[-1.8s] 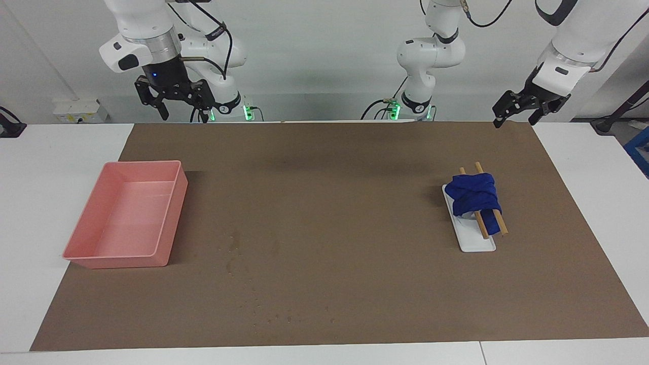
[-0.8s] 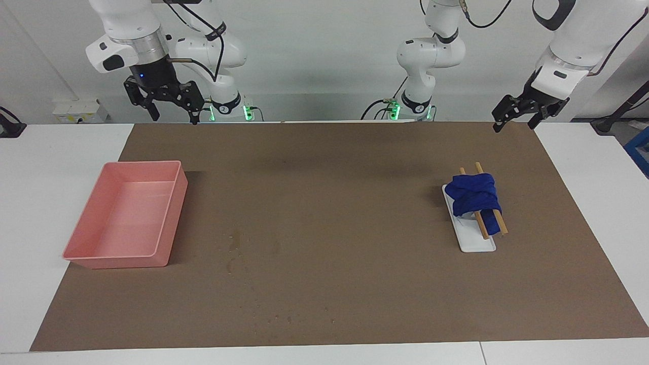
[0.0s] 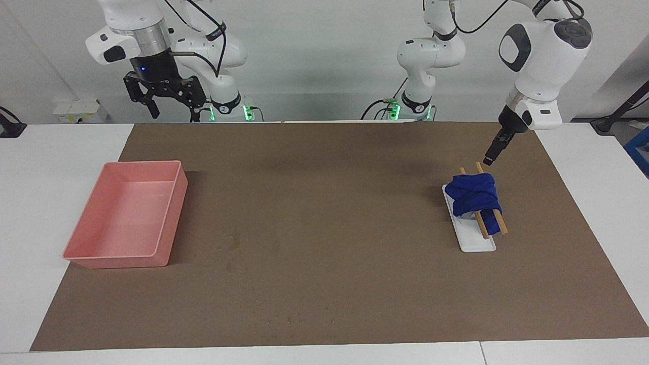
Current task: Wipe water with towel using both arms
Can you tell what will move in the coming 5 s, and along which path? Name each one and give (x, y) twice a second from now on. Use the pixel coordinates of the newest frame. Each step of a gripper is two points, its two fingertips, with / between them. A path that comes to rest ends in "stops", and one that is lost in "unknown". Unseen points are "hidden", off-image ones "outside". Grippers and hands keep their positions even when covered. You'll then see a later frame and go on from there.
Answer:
blue towel: (476, 198) (476, 198) (476, 198) (476, 198) (477, 197) (479, 195) (446, 179) (391, 166) (355, 164) (334, 159) (319, 157)
robot's left gripper: (489, 164)/(500, 146) (486, 179)/(485, 158) (486, 197)/(481, 176) (487, 198)/(481, 179) (485, 192)/(484, 188) (490, 190)/(489, 185) (472, 176)/(471, 172) (385, 150)/(385, 146) (374, 155)/(371, 151) (330, 140)/(328, 136) (326, 142)/(323, 138)
robot's right gripper: (158, 116)/(196, 120) (157, 129)/(195, 133) (157, 129)/(195, 133) (159, 130)/(196, 134) (159, 129)/(196, 133) (158, 129)/(195, 133) (158, 129)/(195, 133) (158, 129)/(195, 133) (211, 127)/(239, 136) (264, 119)/(278, 133) (281, 123)/(292, 142)

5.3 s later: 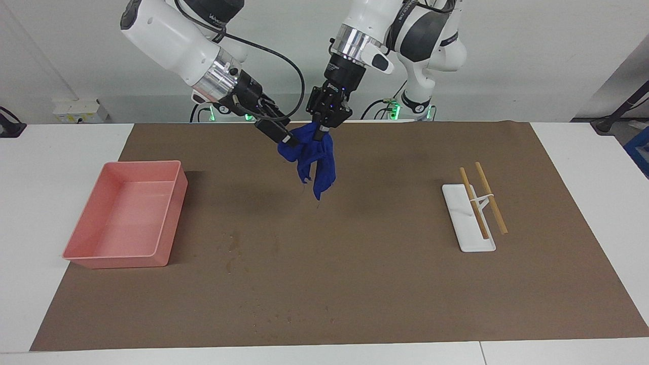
blue towel: (312, 155) (306, 155) (307, 155) (305, 158) (287, 174) (253, 213) (237, 267) (235, 277) (236, 278) (235, 269) (231, 245)
robot's left gripper: (317, 140)/(313, 136) (308, 137)/(305, 134) (309, 138)/(306, 135) (309, 139)/(306, 136) (317, 145)/(305, 135) (357, 169)/(346, 157) (406, 173)/(403, 165) (432, 150)/(434, 148) (461, 147)/(462, 147) (485, 155)/(486, 155) (479, 162)/(479, 162)
robot's right gripper: (288, 124)/(297, 144) (292, 135)/(299, 154) (300, 143)/(303, 149) (299, 146)/(301, 149) (286, 157)/(287, 160) (248, 199)/(249, 202) (227, 256)/(228, 259) (223, 268)/(224, 270) (226, 270)/(227, 272) (224, 253)/(226, 255) (215, 223)/(217, 225)

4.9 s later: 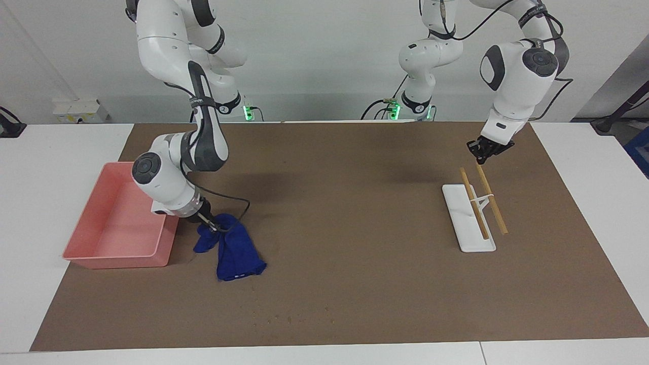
blue towel: (232, 248) (222, 223) (220, 199) (202, 171) (149, 163) (119, 181) (140, 194) stops
robot's left gripper: (480, 163)/(480, 163) (485, 133)/(486, 132) (481, 104)/(485, 103) (472, 100)/(501, 96) (482, 108)/(513, 103) (469, 129)/(502, 128) (467, 130)/(500, 128) (471, 133)/(504, 132) stops
robot's right gripper: (217, 227)/(219, 229) (209, 203)/(210, 205) (211, 178)/(213, 180) (189, 152)/(191, 155) (123, 144)/(127, 146) (104, 170)/(108, 171) (126, 189)/(129, 191) (126, 188)/(141, 194) (119, 177)/(149, 185) (135, 156)/(171, 161) (146, 144)/(184, 149)

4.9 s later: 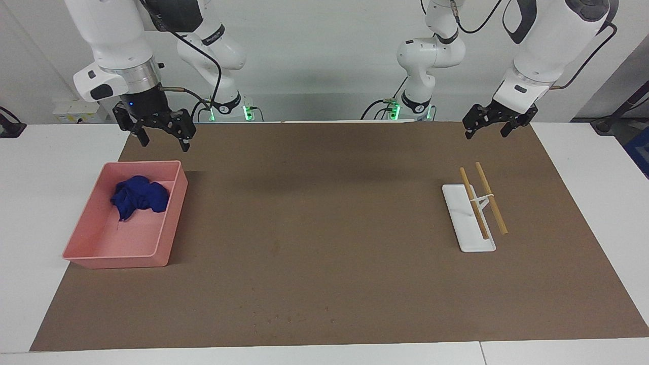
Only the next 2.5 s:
robot's right gripper: (148, 144)/(186, 149) (146, 141)/(184, 146) (141, 128)/(178, 135) (132, 126)/(168, 132) (145, 130)/(181, 134) (147, 130)/(184, 134)

